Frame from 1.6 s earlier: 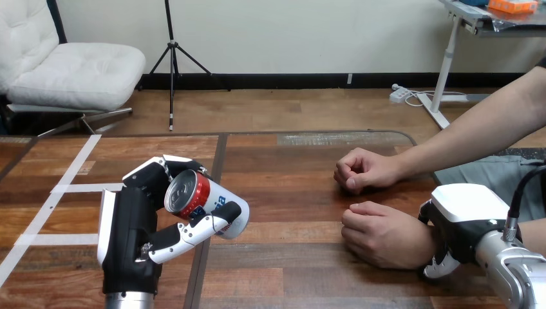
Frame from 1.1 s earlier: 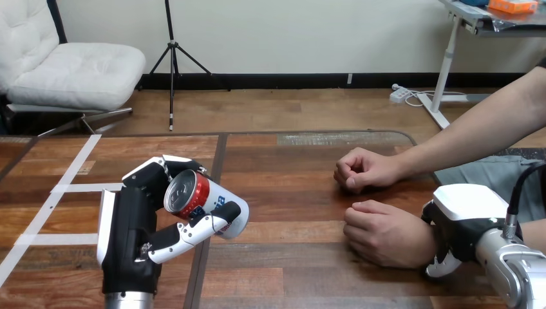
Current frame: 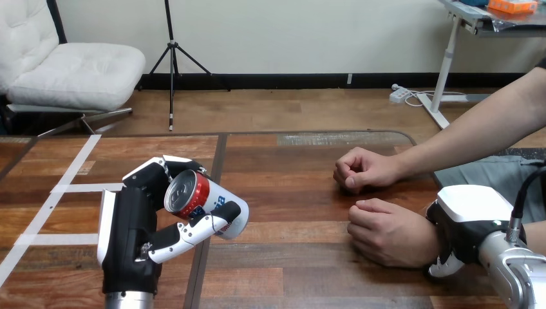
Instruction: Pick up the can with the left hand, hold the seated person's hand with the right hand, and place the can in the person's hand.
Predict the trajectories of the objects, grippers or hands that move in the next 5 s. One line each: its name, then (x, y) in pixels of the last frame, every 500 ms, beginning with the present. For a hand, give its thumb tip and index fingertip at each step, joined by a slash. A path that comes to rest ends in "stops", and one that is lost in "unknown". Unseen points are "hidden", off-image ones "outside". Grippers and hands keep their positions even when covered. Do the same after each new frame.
red and white can: (207, 204) (207, 204) (207, 204) (208, 204) (211, 205) (217, 204) (223, 203) (227, 203) stops
left robot hand: (237, 207)/(206, 172) (237, 207)/(206, 172) (237, 207)/(206, 172) (238, 207)/(207, 172) (241, 207)/(209, 172) (247, 207)/(216, 171) (253, 207)/(222, 170) (256, 207)/(226, 170) stops
right robot hand: (428, 272)/(429, 223) (429, 273)/(430, 223) (429, 274)/(431, 223) (430, 274)/(432, 222) (431, 273)/(432, 221) (427, 268)/(430, 214) (424, 264)/(427, 208) (419, 258)/(423, 201) (414, 252)/(418, 192) (409, 251)/(410, 188) (402, 247)/(399, 183)
human hand (nearer) on the right: (357, 203)/(353, 211) (357, 204)/(353, 212) (357, 205)/(353, 212) (356, 206)/(352, 213) (352, 206)/(349, 213) (349, 201)/(346, 208) (345, 195)/(343, 202) (340, 188)/(335, 196) (334, 181)/(324, 189) (326, 181)/(303, 204) (316, 179)/(286, 221)

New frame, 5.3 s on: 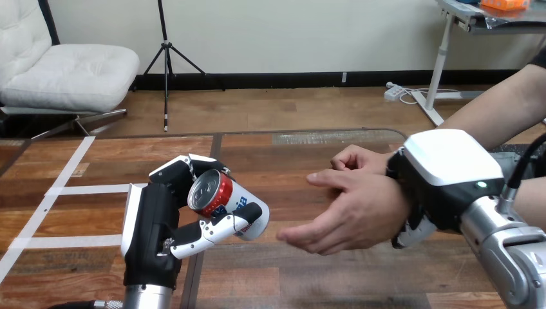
red and white can: (229, 204) (229, 201) (241, 194) (255, 187) (269, 184) (282, 184) (291, 184) (293, 184) stops
left robot hand: (258, 208)/(229, 171) (259, 206)/(229, 168) (272, 203)/(243, 162) (285, 199)/(257, 155) (299, 196)/(272, 151) (314, 199)/(286, 151) (324, 201)/(296, 152) (326, 202)/(298, 153) (326, 203)/(298, 153) (327, 204)/(300, 154) (330, 206)/(304, 145)
right robot hand: (396, 244)/(390, 179) (381, 241)/(372, 176) (370, 235)/(360, 172) (363, 232)/(353, 169) (363, 233)/(352, 170) (366, 235)/(352, 171) (367, 236)/(353, 172) stops
human hand (nearer) on the right: (308, 178)/(277, 236) (291, 178)/(260, 249) (278, 174)/(247, 244) (275, 170)/(241, 237) (286, 170)/(251, 229) (294, 172)/(266, 222) (299, 173)/(277, 219) (301, 173)/(279, 219) (302, 174)/(279, 219) (303, 175)/(280, 219) (307, 173)/(282, 215)

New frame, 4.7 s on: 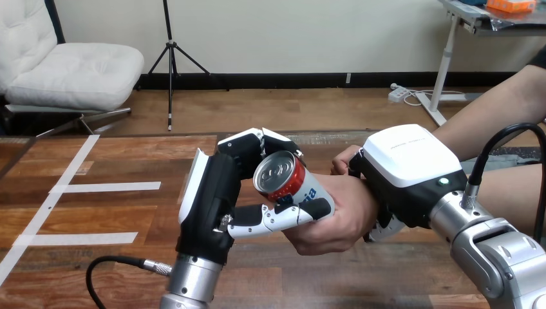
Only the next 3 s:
red and white can: (294, 187) (297, 184) (300, 180) (306, 175) (311, 174) stops
left robot hand: (328, 205)/(301, 154) (332, 207)/(306, 138) (337, 208)/(311, 122) (346, 211)/(303, 104) (351, 213)/(302, 98) (353, 214)/(303, 98) (354, 216)/(304, 99)
right robot hand: (367, 237)/(352, 174) (370, 239)/(349, 169) (374, 240)/(346, 165) (372, 239)/(343, 159) (370, 238)/(340, 155) (369, 238)/(340, 153) (368, 240)/(340, 151)
human hand (nearer) on the right: (304, 175)/(281, 219) (308, 172)/(283, 213) (313, 168)/(285, 208) (320, 166)/(283, 199) (324, 166)/(283, 196) stops

